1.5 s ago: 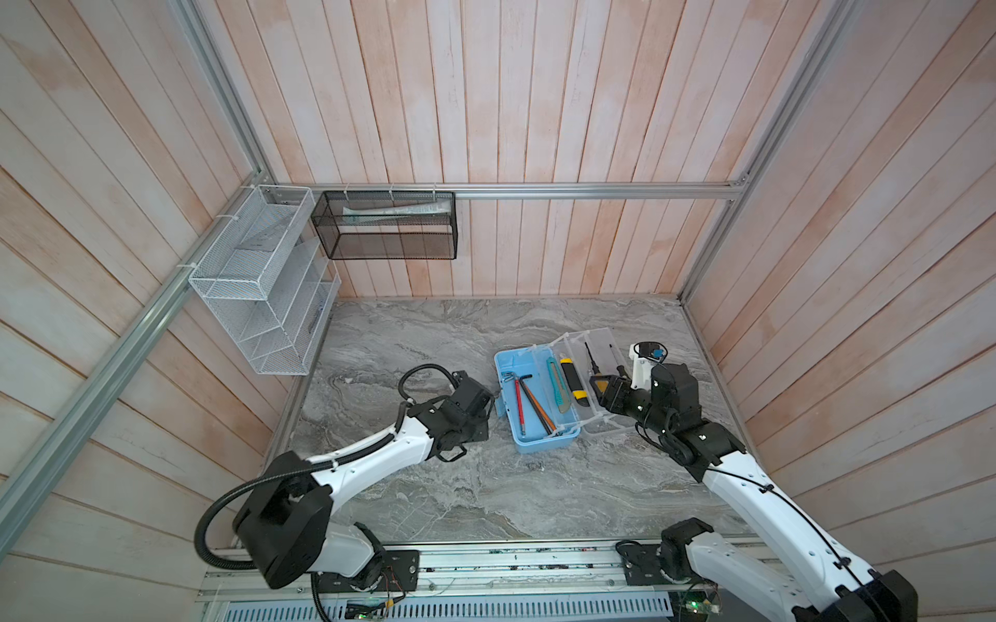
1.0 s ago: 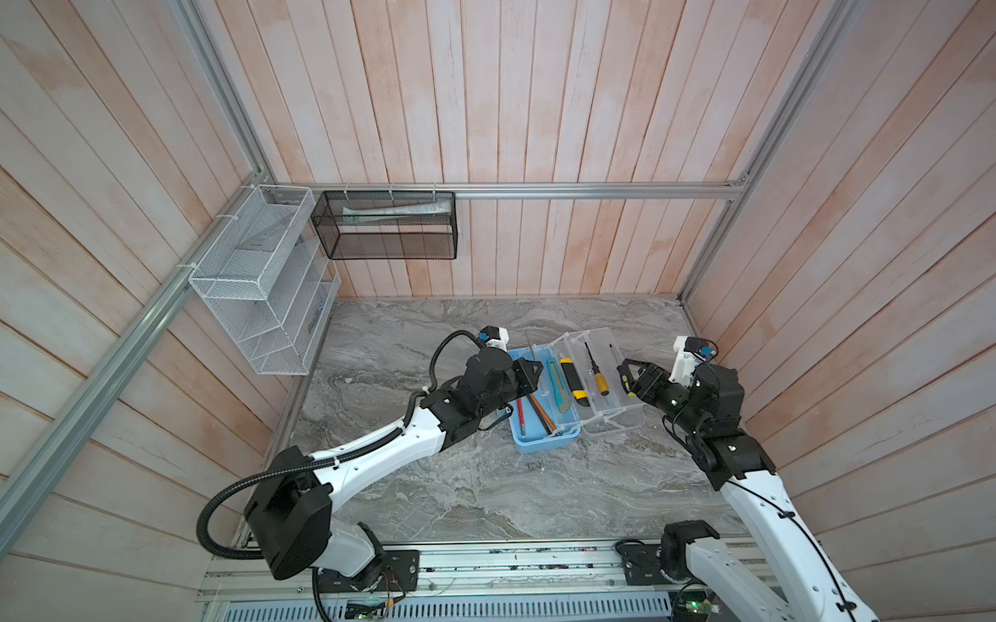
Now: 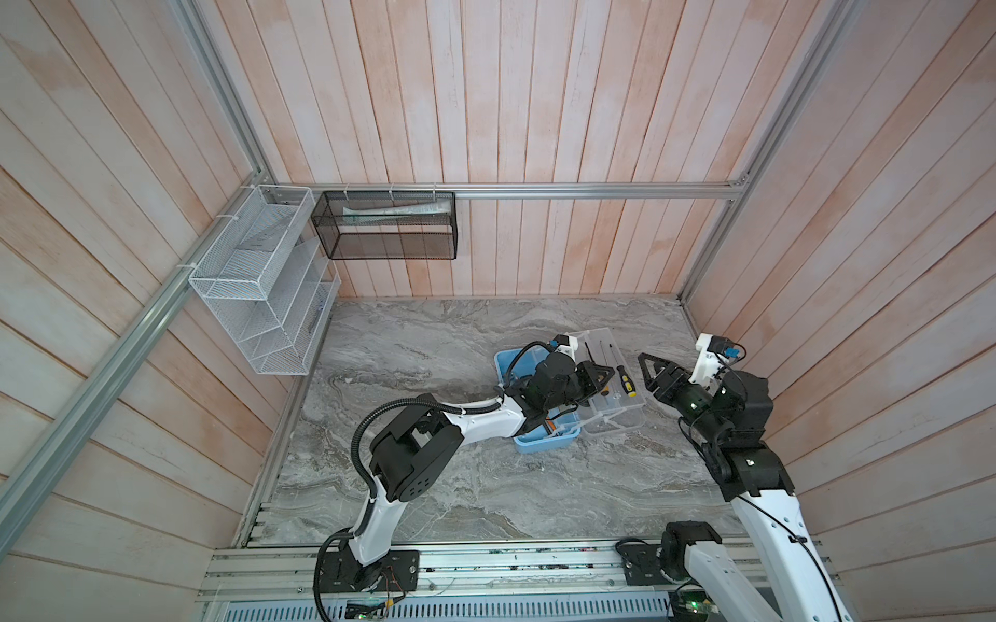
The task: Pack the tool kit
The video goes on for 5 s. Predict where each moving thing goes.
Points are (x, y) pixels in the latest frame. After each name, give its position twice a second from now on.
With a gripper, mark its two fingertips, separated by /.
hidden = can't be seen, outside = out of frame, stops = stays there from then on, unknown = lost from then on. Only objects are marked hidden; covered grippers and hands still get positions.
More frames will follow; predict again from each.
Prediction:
blue toolbox with clear lid: (565, 390) (565, 390) (565, 390) (565, 390) (565, 390) (565, 390) (565, 390) (559, 393) (548, 389) (534, 387) (534, 387)
robot's left gripper: (610, 373)/(613, 370) (613, 363)/(616, 360) (610, 363)/(614, 361) (608, 367)/(612, 365) (607, 368)/(614, 364) (548, 333)/(558, 328) (493, 357)/(517, 354) (493, 364)/(501, 363) (481, 356)/(484, 356) (467, 358)/(469, 357) (468, 358)/(470, 357)
robot's right gripper: (642, 355)/(655, 362) (642, 355)/(655, 362) (642, 355)/(655, 362) (642, 355)/(656, 362) (642, 353)/(656, 359) (640, 352)/(657, 360) (631, 358)/(648, 367) (622, 359)/(637, 367) (621, 361)/(637, 370) (618, 397)/(629, 405) (600, 411)/(610, 417)

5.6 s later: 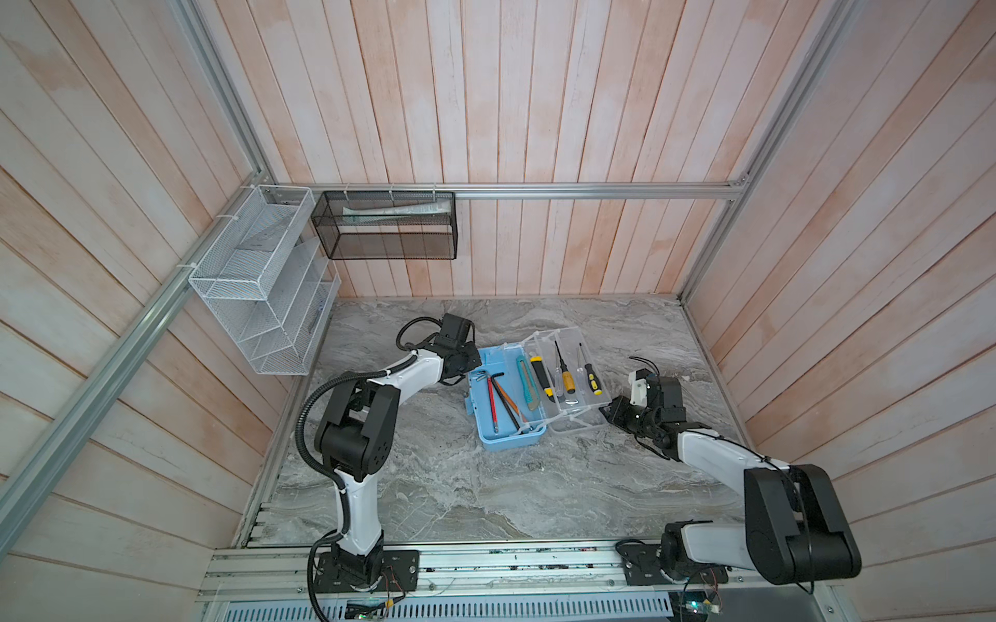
robot's left gripper: (469, 361)/(471, 360) (470, 360)/(472, 360) (478, 361)/(480, 360) (480, 361)/(482, 360) (480, 360)/(483, 360) (499, 370)/(501, 369) (489, 367)/(493, 366) (476, 340)/(488, 335) (459, 389)/(475, 384) (462, 423)/(480, 422) (464, 428)/(483, 428)
robot's right gripper: (600, 407)/(606, 410) (602, 408)/(604, 409) (610, 403)/(612, 404) (595, 368)/(597, 368) (567, 368)/(571, 367) (536, 375)/(544, 373) (544, 377)/(554, 375) (543, 382)/(553, 381) (550, 379)/(565, 379) (557, 379)/(572, 380) (560, 377)/(575, 379)

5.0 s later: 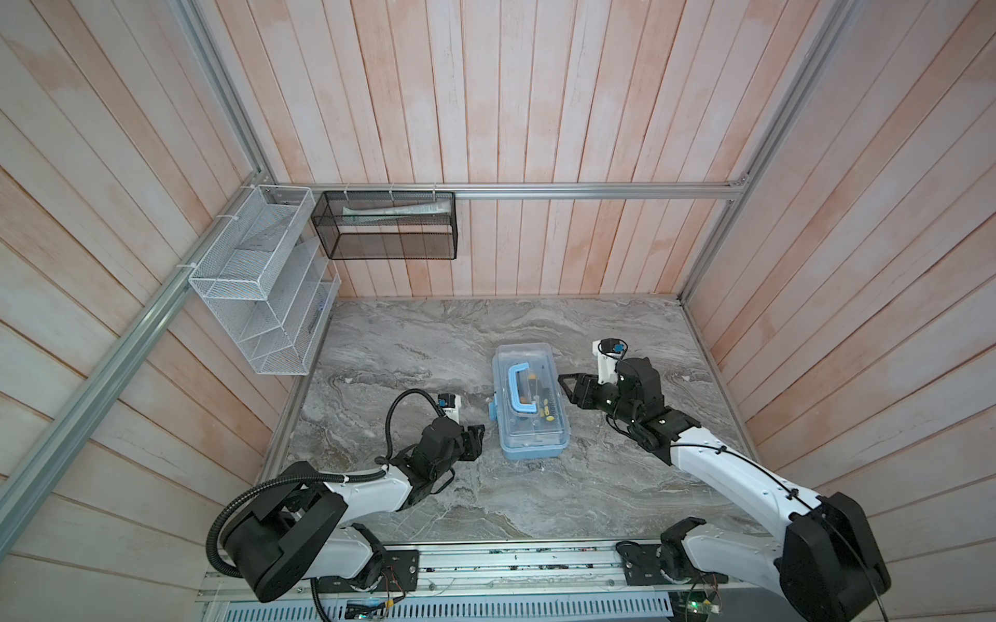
robot's left gripper: (464, 428)/(483, 428) (471, 431)/(490, 434) (479, 419)/(498, 423) (477, 413)/(497, 416) (470, 404)/(489, 406) (467, 408)/(485, 408) (472, 400)/(487, 398) (483, 396)/(489, 392) (489, 396)/(493, 392) stops

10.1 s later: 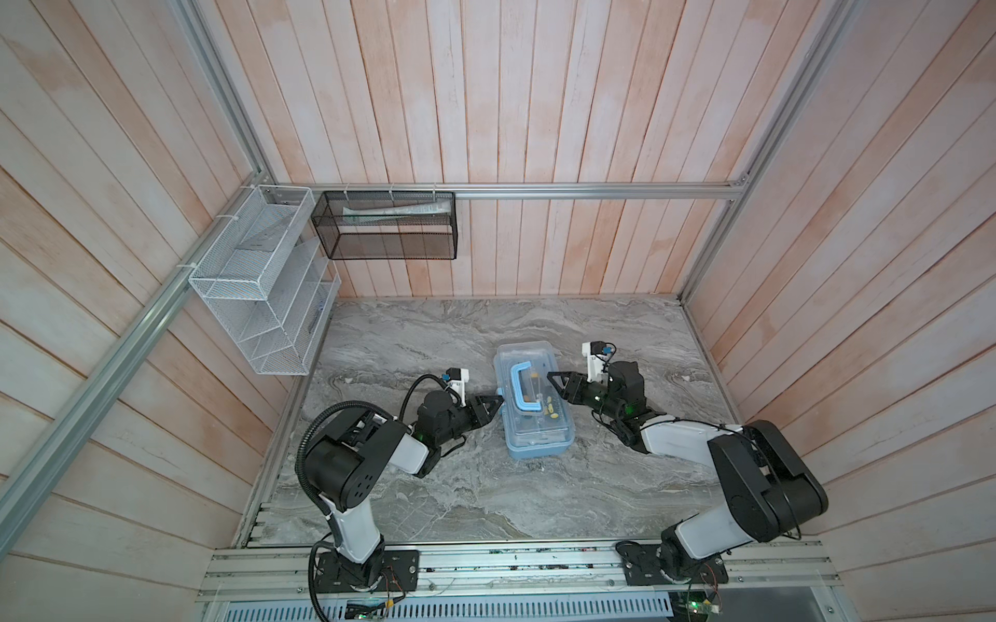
robot's left gripper: (497, 402)/(504, 400) (497, 402)/(504, 399) (497, 397)/(503, 394) (494, 392)/(500, 387) (489, 395)/(498, 389) (456, 368)/(484, 359) (371, 388)/(411, 377) (345, 390)/(384, 378) (355, 383)/(392, 375) stops
robot's right gripper: (547, 377)/(555, 378) (546, 377)/(555, 379) (546, 376)/(554, 379) (544, 377)/(552, 381) (543, 381)/(553, 384) (540, 375)/(561, 380) (588, 345)/(619, 351) (605, 363)/(644, 366) (638, 374)/(678, 382) (650, 378)/(689, 388) (647, 375)/(686, 385)

